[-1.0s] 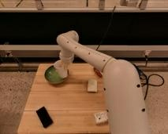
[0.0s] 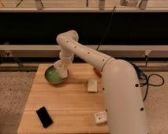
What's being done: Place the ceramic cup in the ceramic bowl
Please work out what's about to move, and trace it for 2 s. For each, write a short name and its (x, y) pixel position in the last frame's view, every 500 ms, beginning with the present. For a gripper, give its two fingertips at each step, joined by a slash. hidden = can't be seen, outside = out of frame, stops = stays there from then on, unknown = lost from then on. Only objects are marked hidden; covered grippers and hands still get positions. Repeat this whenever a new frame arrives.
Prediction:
white ceramic cup: (61, 69) (61, 69) (59, 69) (56, 70) (53, 70)
robot's right gripper: (65, 71)/(60, 68) (65, 71)/(60, 68) (66, 71)/(59, 68) (67, 72)/(58, 68) (69, 72)/(57, 67)

